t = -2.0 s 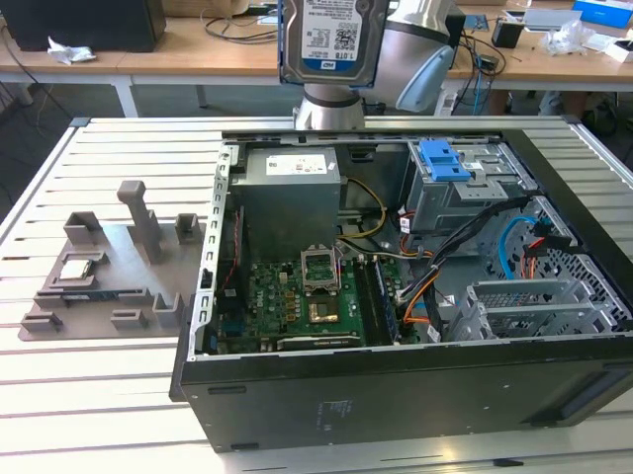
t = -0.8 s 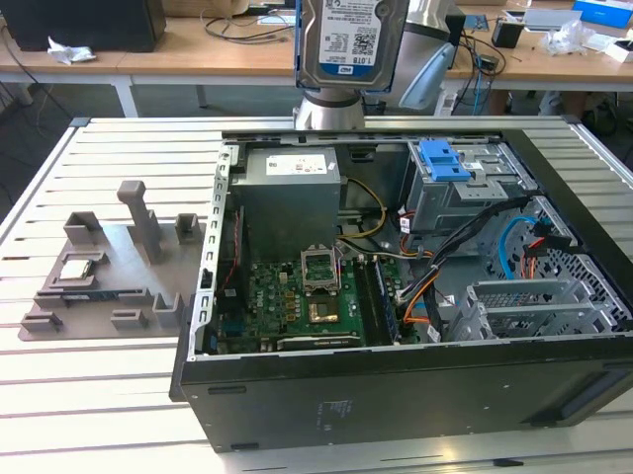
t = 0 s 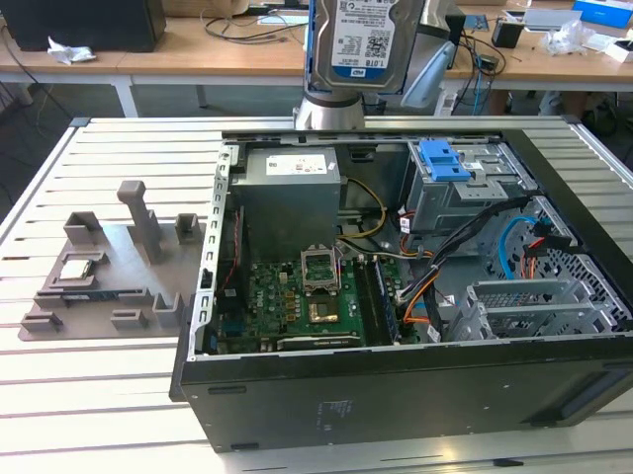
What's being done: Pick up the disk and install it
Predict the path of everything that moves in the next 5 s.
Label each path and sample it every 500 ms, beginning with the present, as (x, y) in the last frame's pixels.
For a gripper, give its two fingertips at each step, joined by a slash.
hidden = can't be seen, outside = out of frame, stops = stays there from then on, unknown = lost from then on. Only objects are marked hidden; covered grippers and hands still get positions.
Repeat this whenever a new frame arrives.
hard drive in blue caddy: (368, 13) (382, 13) (394, 14) (403, 14) (410, 15) (419, 15) (429, 15) (450, 14) (482, 14) (506, 15) (527, 15)

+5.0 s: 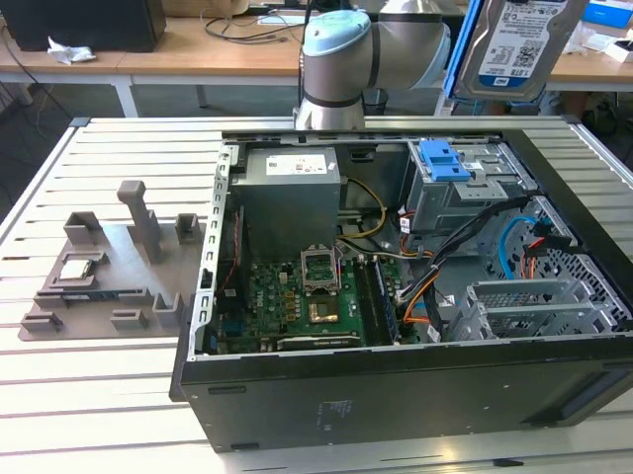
hard drive in blue caddy: (527, 15) (540, 18) (550, 22) (556, 27) (561, 30) (565, 34) (570, 37) (574, 39) (579, 42) (584, 44) (588, 47)
black robot gripper: outside outside (538, 9)/(530, 1) (545, 15)/(537, 4) (551, 18)/(542, 7) (556, 22)/(546, 10) (561, 25)/(551, 13) (566, 27)/(556, 15) (571, 30)/(561, 17) (576, 32)/(566, 20) (581, 35)/(570, 22)

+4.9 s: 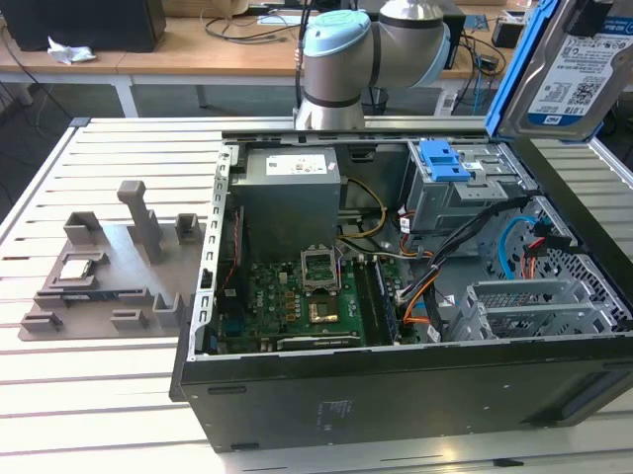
hard drive in blue caddy: (587, 46) (590, 49) (593, 51) (596, 53) (606, 60) (614, 68) (618, 76) (620, 81) (623, 85) (627, 89) (630, 102)
black robot gripper: (581, 35)/(570, 22) (583, 37)/(573, 24) (587, 39)/(576, 26) (590, 40)/(580, 28) (601, 48)/(589, 34) (610, 57)/(598, 43) (614, 65)/(602, 50) (617, 70)/(605, 55) (619, 74)/(607, 59) (623, 79)/(611, 64) (629, 93)/(618, 78)

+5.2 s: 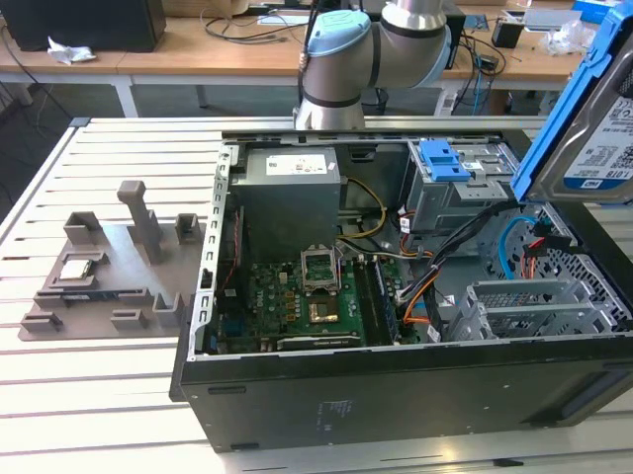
hard drive in blue caddy: (631, 108) (631, 129) (630, 144) (626, 150) (623, 156) (620, 163) (612, 176) (603, 191) (593, 206) (586, 217) (586, 219)
black robot gripper: (631, 99)/(621, 83) (631, 120)/(622, 104) (631, 136)/(621, 119) (627, 144)/(617, 127) (623, 151)/(612, 134) (620, 158)/(607, 142) (612, 173)/(600, 156) (603, 189)/(592, 172) (594, 205)/(584, 189) (587, 216)/(576, 199) (587, 218)/(576, 201)

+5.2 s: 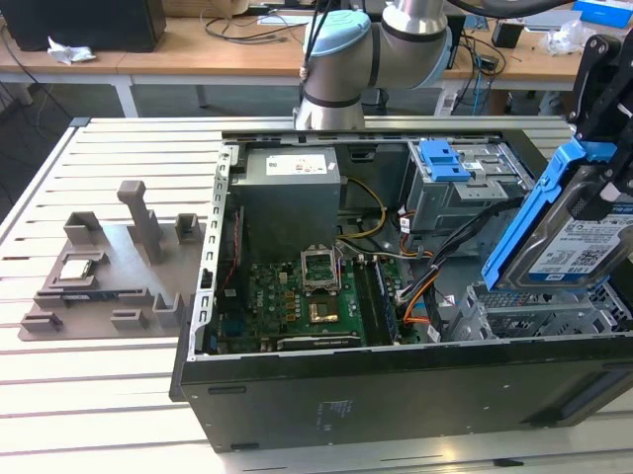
hard drive in blue caddy: (586, 219) (586, 219) (584, 221) (582, 224) (579, 228) (577, 231) (574, 234) (572, 236) stops
black robot gripper: (587, 218)/(576, 201) (587, 218)/(576, 201) (585, 220)/(574, 203) (582, 223)/(572, 206) (579, 227)/(569, 210) (576, 230)/(566, 213) (572, 234)/(563, 217) (569, 238)/(560, 221) stops

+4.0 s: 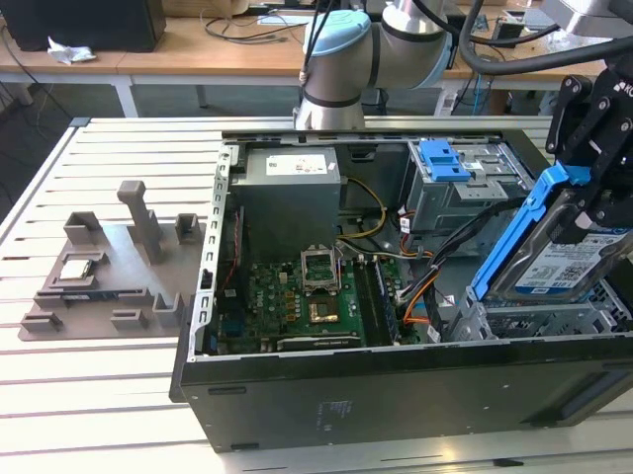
hard drive in blue caddy: (570, 239) (571, 239) (571, 238) (572, 238) (572, 238) (572, 238) (575, 234) (581, 227) (587, 222) (586, 224) (586, 227)
black robot gripper: (566, 242)/(557, 225) (567, 242)/(558, 225) (568, 242)/(559, 225) (569, 242)/(560, 225) (569, 243)/(560, 226) (568, 243)/(560, 226) (572, 238)/(563, 221) (579, 232)/(570, 215) (586, 227)/(576, 210) (585, 229)/(575, 213) (584, 232)/(574, 215)

